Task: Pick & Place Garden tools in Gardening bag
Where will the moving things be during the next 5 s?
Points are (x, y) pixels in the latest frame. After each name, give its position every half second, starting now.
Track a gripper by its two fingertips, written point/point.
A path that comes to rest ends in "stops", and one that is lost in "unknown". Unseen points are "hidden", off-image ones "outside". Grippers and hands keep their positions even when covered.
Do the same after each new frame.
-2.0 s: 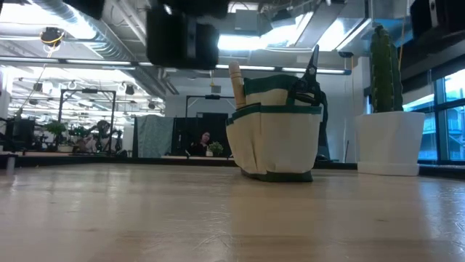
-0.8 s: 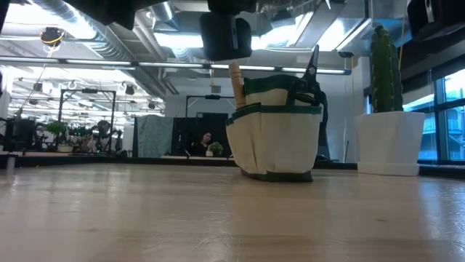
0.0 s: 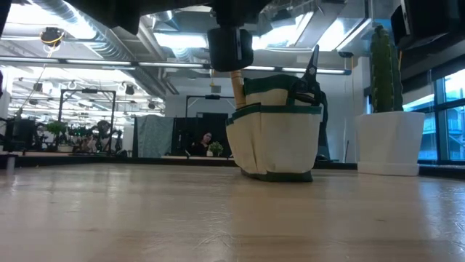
robot's left gripper: outside outside outside outside outside outside (293, 8)/(294, 1) (301, 26)/(304, 21) stops
robot's right gripper: outside outside outside outside outside outside outside outside/(319, 3) outside/(314, 4) outside/(300, 6) outside/(292, 10)

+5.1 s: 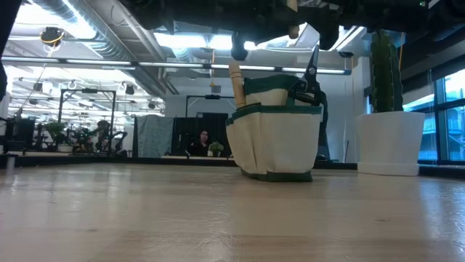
wooden-handled metal trowel: (292, 2) (293, 2) (292, 2) (293, 3) (293, 4) (292, 4) (279, 13) (283, 19) (283, 19) (282, 17) (280, 13)
robot's left gripper: (301, 25)/(305, 20) (302, 24)/(306, 19) (301, 25)/(305, 20) (301, 26)/(305, 22) (301, 28)/(305, 23) (301, 29)/(304, 25) (276, 39)/(281, 36) (257, 59)/(263, 58) (285, 53)/(291, 55) (270, 40)/(276, 43) (260, 36)/(266, 39)
robot's right gripper: outside/(292, 10) outside/(292, 9) outside/(292, 8) outside/(292, 8) outside/(292, 7) outside/(292, 8) (293, 6)/(292, 24) (292, 9)/(293, 27) (292, 12)/(294, 29) (294, 16)/(297, 31) outside/(299, 6)

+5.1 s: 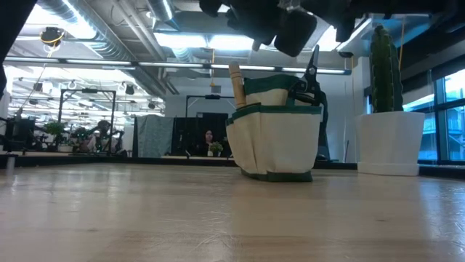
wooden-handled metal trowel: (280, 12) (282, 12) (285, 12) (287, 12) (287, 12) (286, 12) (284, 12) (284, 12) (298, 10) (322, 8) (346, 6)
robot's left gripper: (260, 37)/(266, 39) (264, 36)/(269, 38) (263, 37)/(268, 40) (268, 38)/(274, 40) (268, 38)/(273, 40) (268, 38)/(274, 40) (266, 37)/(271, 40) (266, 38)/(272, 41) (260, 26)/(274, 33) outside outside
robot's right gripper: outside/(300, 4) outside outside outside outside outside outside outside outside outside outside

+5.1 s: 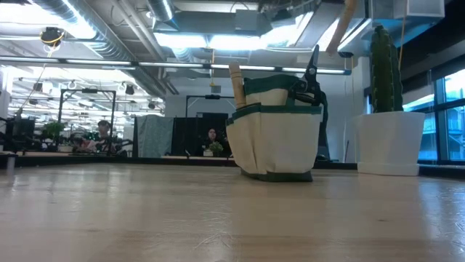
wooden-handled metal trowel: (351, 5) (344, 17) (338, 42) (319, 51) (310, 46) (304, 43) (309, 48) (309, 48) (311, 51) (315, 50) (321, 46)
robot's left gripper: outside outside outside outside outside outside (268, 15)/(281, 15) (267, 14)/(280, 14) (277, 49)/(288, 43) (275, 69)/(285, 60) (290, 81)/(301, 73)
robot's right gripper: outside outside (339, 37)/(339, 37) (307, 47)/(307, 47) (299, 40)/(299, 40) (300, 32)/(300, 32) (304, 40)/(304, 40) (304, 39)/(304, 39) (305, 42)/(305, 42) (313, 39)/(313, 39) (316, 34)/(316, 34)

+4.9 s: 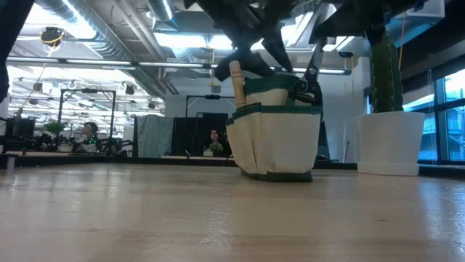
robot's left gripper: (281, 80)/(291, 71) (296, 77)/(306, 68) (291, 96)/(302, 89) (295, 103)/(306, 96) (298, 93)/(298, 93) (298, 93)/(299, 93) (289, 100)/(298, 95) (284, 85)/(294, 80) (291, 96)/(302, 91) stops

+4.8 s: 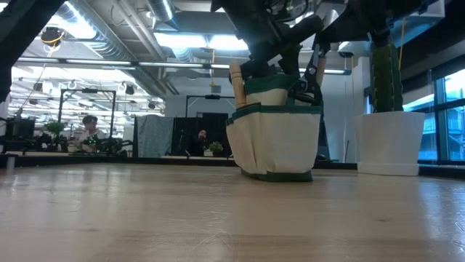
wooden-handled metal trowel: (324, 52) (325, 54) (325, 54) (317, 43) (310, 42) (308, 35) (312, 39) (319, 45) (324, 47) (312, 39) (306, 38)
black pruning shears: (307, 95) (307, 95) (305, 94) (303, 92) (301, 90) (298, 89) (298, 89) (297, 89) (293, 87) (295, 88) (290, 84)
garden tool with grooved wooden handle: (241, 108) (241, 108) (240, 108) (239, 107) (238, 107) (237, 107) (236, 107) (235, 107) (232, 108) (235, 106) (230, 105)
robot's left gripper: (291, 97)/(301, 92) (295, 111)/(306, 107) (290, 102)/(291, 101) (290, 99)/(290, 98) (289, 99)/(289, 99) (288, 99)/(288, 99) (290, 100)/(290, 100) (291, 99)/(291, 99) (292, 96)/(292, 96) (288, 97)/(288, 97) (280, 102)/(281, 102)
robot's right gripper: (318, 40)/(318, 40) (319, 41)/(319, 41) (320, 45)/(320, 45) (314, 31)/(314, 31) (305, 31)/(305, 31) (304, 22)/(304, 22) (312, 32)/(312, 32) (317, 33)/(317, 33) (325, 31)/(325, 31) (310, 24)/(310, 24) (303, 15)/(303, 15)

